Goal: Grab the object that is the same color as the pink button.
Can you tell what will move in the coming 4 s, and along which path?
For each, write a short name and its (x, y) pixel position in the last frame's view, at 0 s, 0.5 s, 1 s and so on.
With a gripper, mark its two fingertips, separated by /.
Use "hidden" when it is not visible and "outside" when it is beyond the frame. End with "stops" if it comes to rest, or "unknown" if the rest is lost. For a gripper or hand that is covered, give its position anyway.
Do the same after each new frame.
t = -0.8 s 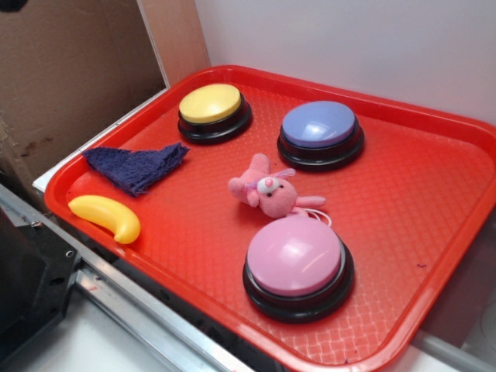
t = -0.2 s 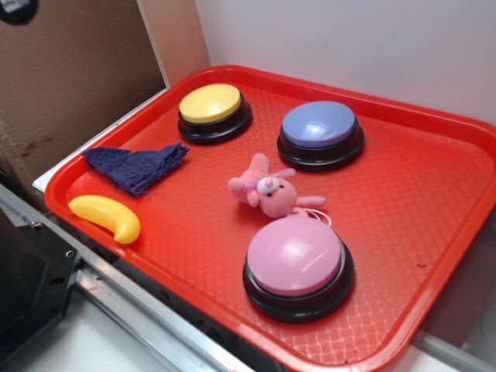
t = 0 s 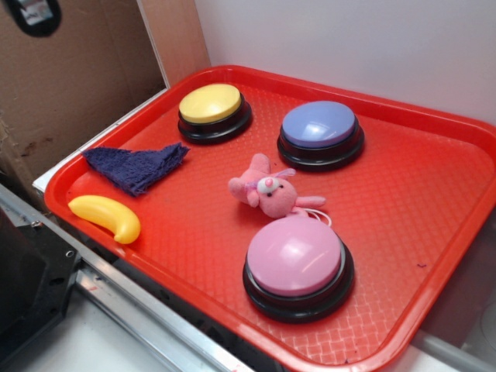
pink plush bunny: (271, 191) (271, 191) (271, 191) (271, 191) (272, 190) (272, 189) (272, 190) (273, 191) (254, 157)
robot's right gripper: outside/(60, 23) (180, 26)/(165, 72) (266, 81)/(222, 128) (287, 138)/(239, 176) (293, 174)/(245, 209) (284, 172)/(240, 206) (276, 172)/(250, 193) (268, 177)/(253, 190) (247, 137)/(238, 149)

